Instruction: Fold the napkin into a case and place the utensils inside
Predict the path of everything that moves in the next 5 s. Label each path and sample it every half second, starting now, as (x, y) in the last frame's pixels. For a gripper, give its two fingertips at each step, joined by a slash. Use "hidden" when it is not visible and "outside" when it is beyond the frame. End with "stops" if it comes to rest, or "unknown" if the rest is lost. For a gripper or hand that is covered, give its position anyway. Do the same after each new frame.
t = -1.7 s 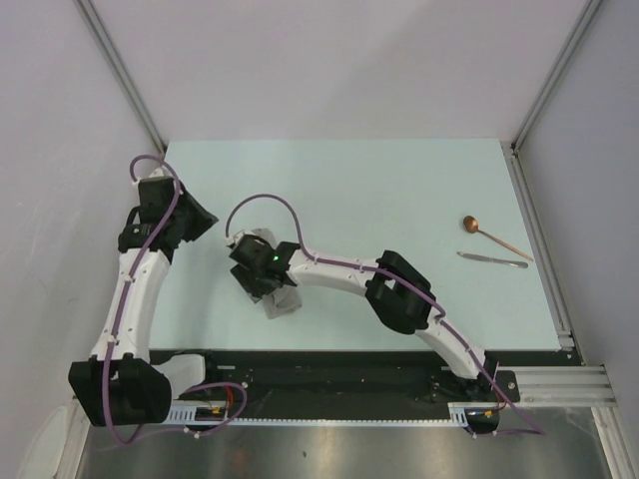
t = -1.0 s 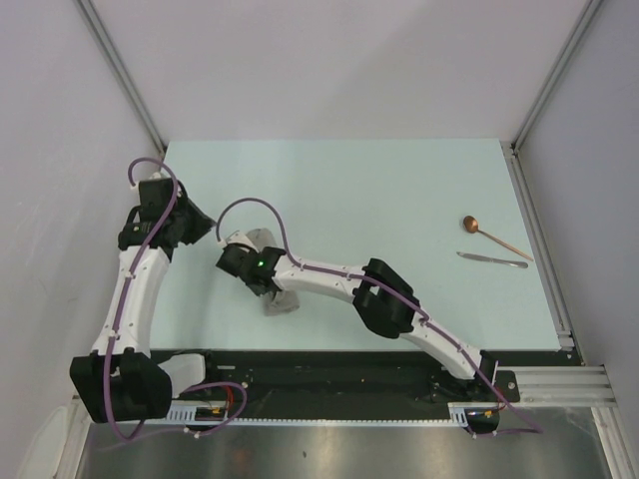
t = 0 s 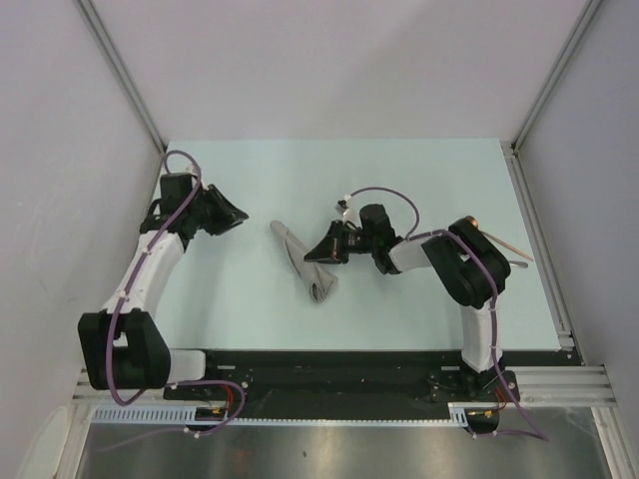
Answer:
grey cloth napkin: (306, 263) (325, 256) (332, 254) (332, 254) (329, 253) (328, 248) (335, 238) (343, 227) stops
robot's left gripper: (243, 220)/(247, 217) (290, 228)/(294, 226) (312, 229)/(315, 227) (312, 235)/(316, 233) (296, 209)/(301, 207) (285, 225)/(292, 223) (288, 232)/(294, 229) (297, 234)/(304, 231) (311, 225)/(311, 225) (299, 228)/(300, 228) (296, 219)/(297, 219)
robot's right gripper: (306, 258)/(306, 258) (337, 252)/(339, 256) (340, 232)/(353, 232) (347, 279)/(351, 278) (326, 280)/(339, 276) (326, 299)/(332, 297) (353, 270)/(359, 270) (380, 231)/(386, 232) (378, 235)/(389, 238) (375, 222)/(379, 223) (376, 227)/(379, 229)

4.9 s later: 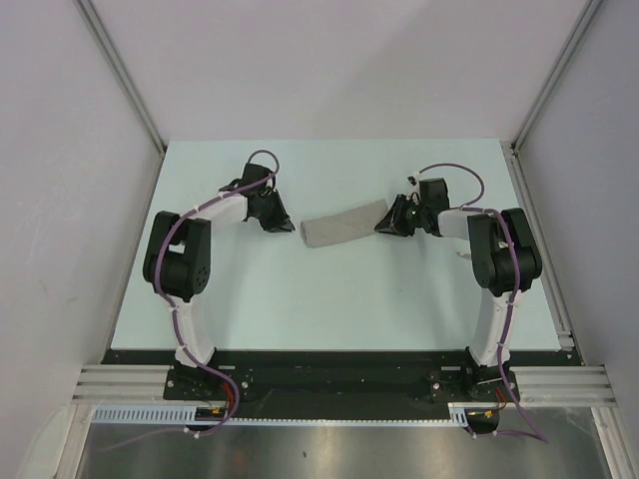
copper spoon: hidden hidden (495, 237) (495, 237) (495, 237) (494, 234) (469, 215) (421, 196) (383, 213) (363, 250) (363, 265)
robot's left gripper: (292, 229)/(294, 228) (309, 223)/(310, 223) (298, 217)/(311, 211) (328, 220)/(349, 217) (319, 224)/(341, 220) (317, 223)/(339, 219) (319, 216)/(339, 211) (303, 232)/(320, 222) (300, 231)/(311, 218) (310, 250)/(322, 242) (335, 274)/(340, 270)
robot's right gripper: (377, 228)/(380, 229) (378, 217)/(382, 219) (422, 198)/(439, 212) (490, 201)/(499, 225) (494, 216)/(498, 236) (492, 228)/(494, 242) (482, 220)/(482, 220) (414, 197)/(414, 197) (372, 218)/(372, 218) (361, 254)/(361, 254) (363, 264)/(363, 264)

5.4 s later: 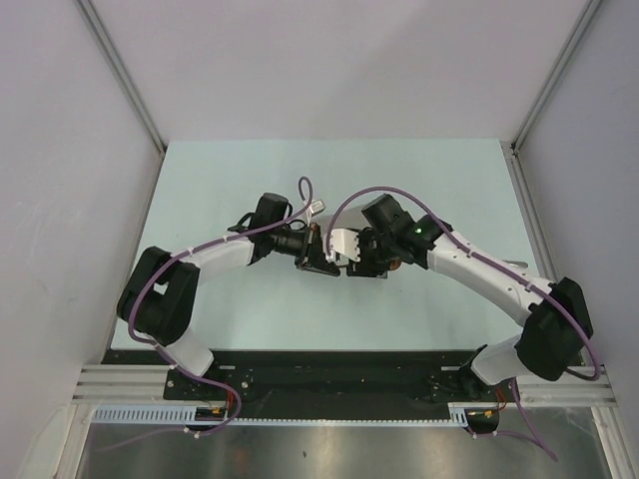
copper spoon: (361, 265) (357, 252) (357, 237) (363, 228) (397, 201) (388, 204) (383, 203) (367, 210) (361, 211) (358, 212) (353, 215)
robot's left gripper: (340, 273)/(340, 273) (334, 257)/(334, 257) (337, 250)/(337, 250) (337, 247)/(341, 244) (314, 221)/(314, 220) (309, 234)/(309, 234) stops
robot's right gripper: (363, 272)/(363, 250) (384, 231)/(407, 223) (386, 222)/(399, 220) (387, 218)/(387, 218) (435, 187)/(435, 187) (415, 196)/(415, 196) (415, 191)/(415, 191) (392, 200)/(392, 200) (388, 201)/(388, 201) (386, 199)/(386, 199) (371, 206)/(371, 206)

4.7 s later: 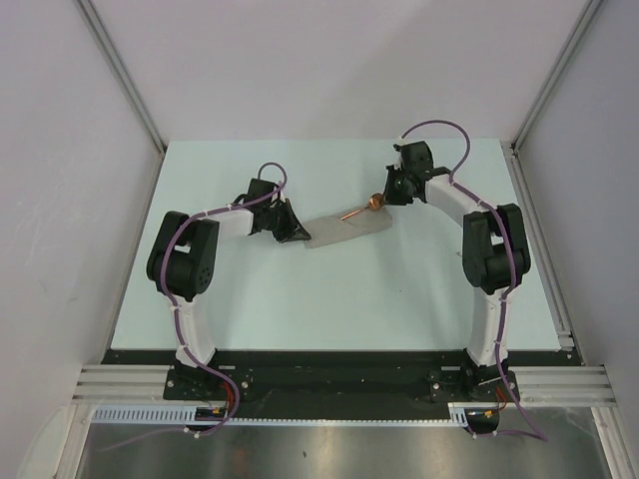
copper spoon: (355, 213) (352, 216) (348, 219) stops
silver knife: (492, 259) (492, 259) (492, 259) (492, 259) (492, 259) (492, 259) (493, 259) (483, 254) (408, 241) (376, 258) (365, 266)
robot's left gripper: (310, 237)/(310, 237) (311, 237)/(311, 237) (310, 237)/(311, 236) (301, 212)/(308, 208) (330, 237)/(337, 235) (330, 236)/(336, 234) (325, 233)/(330, 231) (321, 235)/(330, 231) (325, 239)/(334, 234) (327, 248)/(336, 241) (332, 258)/(341, 251)
robot's right gripper: (381, 202)/(381, 202) (367, 208)/(367, 208) (366, 211)/(372, 212) (411, 180)/(440, 189) (485, 234)/(510, 257) (492, 253)/(513, 274) (499, 252)/(511, 266) (495, 250)/(495, 250) (403, 230)/(403, 230) (359, 249)/(359, 249) (352, 265)/(352, 265)

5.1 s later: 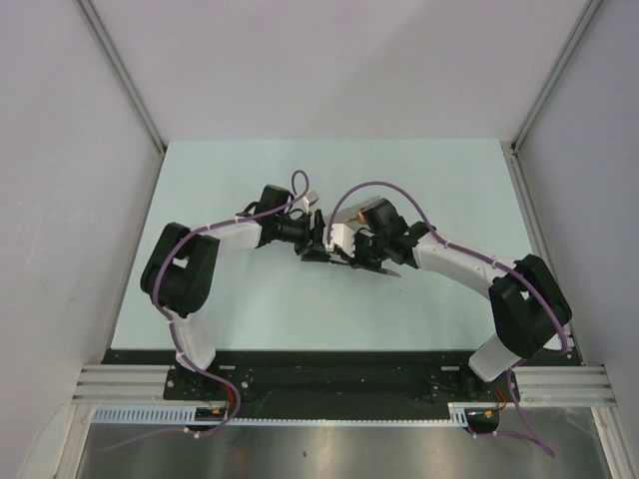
silver knife: (365, 266) (358, 258) (351, 242) (348, 221) (354, 222) (361, 226) (361, 224) (367, 215) (384, 201) stops
robot's left gripper: (334, 260)/(342, 253) (343, 262)/(343, 262) (330, 237)/(330, 237) (327, 229)/(327, 229) (331, 231)/(331, 231) (335, 241)/(335, 241) (334, 239)/(334, 239) (317, 219)/(326, 216) (313, 236)/(313, 236) (310, 238)/(310, 238) (309, 240)/(309, 240)
robot's right gripper: (352, 265)/(352, 265) (352, 263)/(352, 263) (365, 234)/(391, 222) (367, 208)/(387, 221) (368, 210)/(378, 226) (371, 215)/(377, 226) (370, 218)/(370, 218) (384, 206)/(384, 206) (405, 187)/(405, 187) (404, 192)/(404, 192) (403, 185)/(403, 185)

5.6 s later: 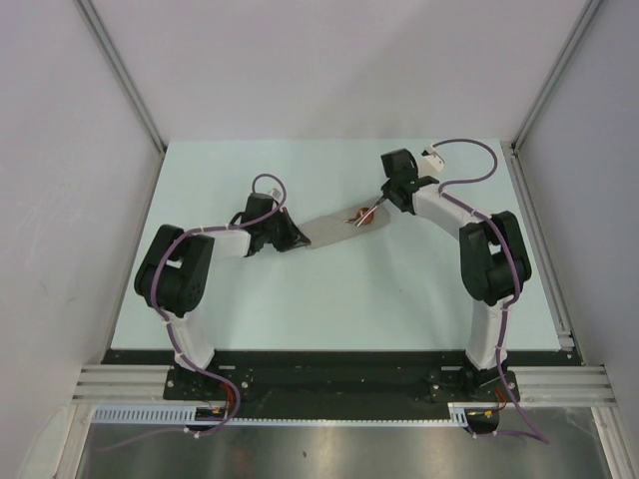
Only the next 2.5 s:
silver knife: (377, 205) (375, 210) (370, 217) (364, 220) (358, 223) (353, 226)
robot's right gripper: (393, 191)/(393, 191) (388, 201)/(388, 201) (380, 211)/(380, 211) (369, 218)/(369, 218) (364, 222)/(364, 222) (353, 209)/(369, 235)

